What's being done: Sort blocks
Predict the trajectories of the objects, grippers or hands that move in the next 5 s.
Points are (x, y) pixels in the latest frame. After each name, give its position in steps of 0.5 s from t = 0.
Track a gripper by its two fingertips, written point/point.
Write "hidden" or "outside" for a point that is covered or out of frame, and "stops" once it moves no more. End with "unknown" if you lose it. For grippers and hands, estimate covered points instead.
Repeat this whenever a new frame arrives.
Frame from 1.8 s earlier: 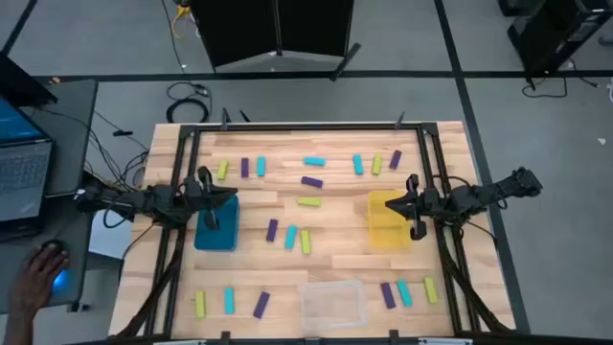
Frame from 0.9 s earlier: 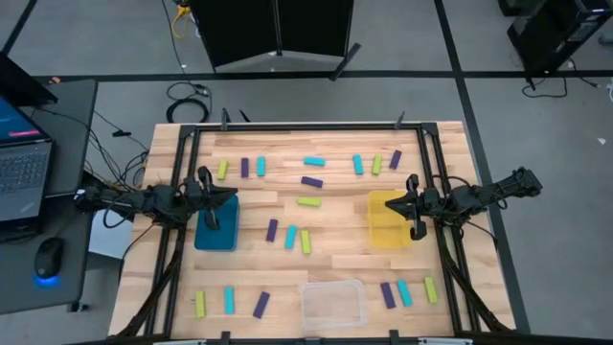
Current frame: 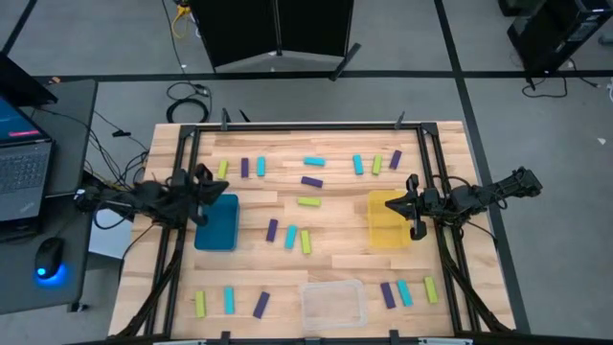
robot's left gripper: (228, 184)/(228, 184) (233, 168)/(233, 168) (265, 155)/(270, 158) (267, 158)/(276, 161) (256, 159)/(270, 163) (257, 165)/(271, 169) (258, 169)/(271, 173) (263, 172)/(268, 173) (275, 161)/(279, 164) (218, 201)/(223, 204) (218, 212)/(230, 220)
robot's right gripper: (385, 204)/(385, 203) (385, 204)/(385, 202) (402, 189)/(402, 187) (413, 180)/(413, 178) (411, 176)/(411, 174) (409, 177)/(409, 175) (409, 177)/(409, 175) (409, 177)/(409, 175) (409, 177)/(409, 175) (405, 176)/(405, 174) (403, 176)/(403, 174)

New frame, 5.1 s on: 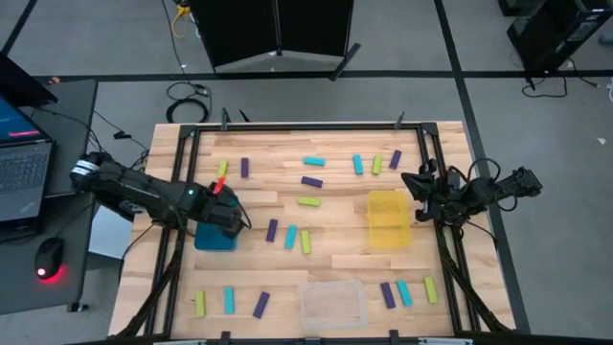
lime green block: (308, 201) (308, 201) (308, 201) (308, 201) (308, 201) (309, 200) (310, 195) (328, 190) (370, 195) (393, 208) (392, 209)
robot's left gripper: (221, 209)/(233, 219) (245, 183)/(256, 195) (248, 188)/(258, 202) (246, 195)/(257, 210) (246, 196)/(256, 211) (245, 195)/(255, 211) (245, 196)/(256, 211) (248, 197)/(258, 212) (263, 196)/(274, 210) (271, 197)/(282, 210) (285, 213)/(291, 227)
robot's right gripper: (400, 175)/(401, 174) (384, 168)/(384, 167) (358, 167)/(360, 165) (327, 201)/(328, 196) (311, 213)/(313, 199) (313, 211)/(316, 198) (313, 208)/(314, 202) (318, 191)/(320, 184) (381, 208)/(384, 203) (387, 215)/(399, 201) (371, 213)/(377, 194)

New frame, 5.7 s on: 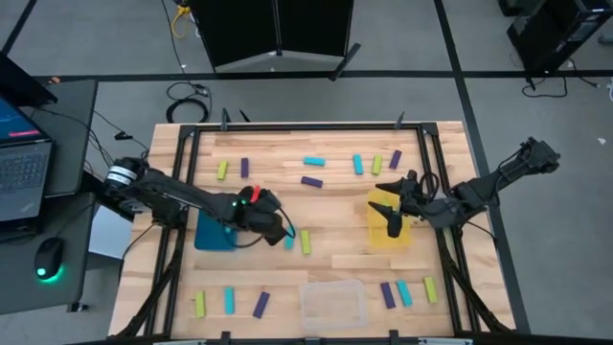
robot's left gripper: (269, 207)/(279, 219) (272, 222)/(284, 231) (270, 223)/(280, 231) (273, 221)/(277, 226) (315, 243)/(316, 249) (331, 298)/(329, 305) (329, 288)/(328, 312) (321, 260)/(323, 285) (283, 222)/(289, 243) (269, 210)/(275, 231) (269, 210)/(275, 230)
robot's right gripper: (368, 201)/(375, 185) (366, 197)/(373, 180) (365, 197)/(372, 179) (365, 196)/(372, 179) (363, 192)/(369, 174) (363, 208)/(366, 189) (368, 225)/(367, 205) (358, 186)/(366, 172) (353, 163)/(364, 155) (350, 166)/(364, 157) (352, 171)/(364, 164)

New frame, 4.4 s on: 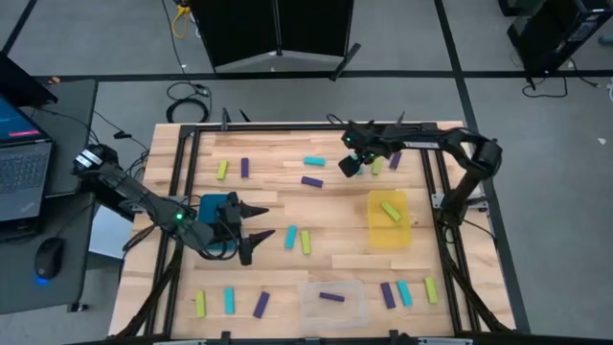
cyan block: (357, 164) (357, 164) (357, 164) (342, 159) (271, 193) (233, 217) (218, 229) (216, 233) (215, 238) stops
robot's left gripper: (269, 211)/(275, 231) (269, 210)/(275, 230) (270, 208)/(275, 227) (262, 197)/(267, 215) (239, 173)/(243, 191) (236, 171)/(239, 189) (238, 173)/(240, 192) (245, 184)/(248, 203) (285, 212)/(292, 227) (302, 238)/(312, 251) (309, 239)/(320, 247)
robot's right gripper: (350, 165)/(363, 156) (352, 171)/(365, 163) (356, 170)/(360, 168) (338, 166)/(343, 163) (268, 198)/(271, 193) (222, 214)/(225, 208) (217, 230)/(222, 213) (259, 210)/(263, 193) (349, 181)/(356, 165) (385, 171)/(394, 156) (385, 172)/(394, 157)

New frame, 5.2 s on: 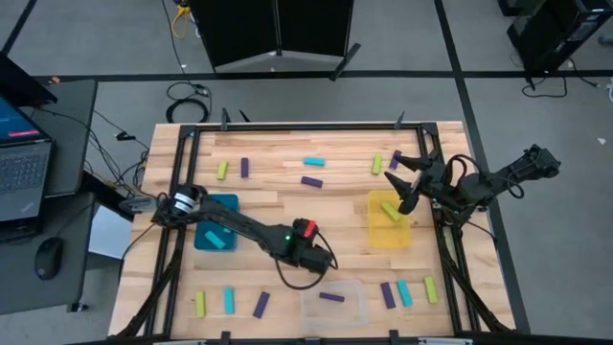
robot's left gripper: (304, 242)/(316, 249) (301, 245)/(314, 251) (300, 243)/(313, 249) (301, 243)/(314, 249) (301, 245)/(313, 250) (302, 245)/(311, 250) (306, 244)/(310, 247) (346, 220)/(351, 224) (374, 212)/(378, 216) (379, 213)/(386, 222) (371, 206)/(378, 217)
robot's right gripper: (385, 172)/(394, 157) (385, 172)/(394, 156) (385, 172)/(394, 156) (385, 172)/(394, 156) (385, 172)/(394, 156) (385, 172)/(394, 156) (385, 171)/(394, 156) (400, 172)/(403, 152) (404, 176)/(405, 156) (404, 175)/(406, 155) (394, 181)/(397, 161)

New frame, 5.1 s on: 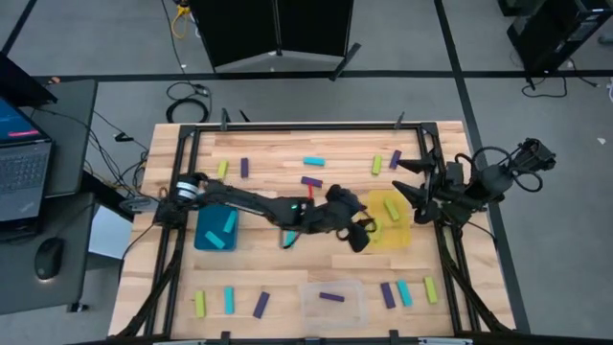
robot's left gripper: (366, 208)/(372, 220) (316, 217)/(322, 229) (291, 213)/(296, 225) stops
robot's right gripper: (392, 183)/(395, 163) (375, 197)/(379, 176) (373, 203)/(376, 183) (368, 222)/(370, 201) (367, 228)/(369, 208) (351, 235)/(352, 215) (327, 198)/(332, 181) (319, 188)/(324, 173) (315, 188)/(320, 172) (316, 190)/(319, 176) (317, 187)/(319, 182)

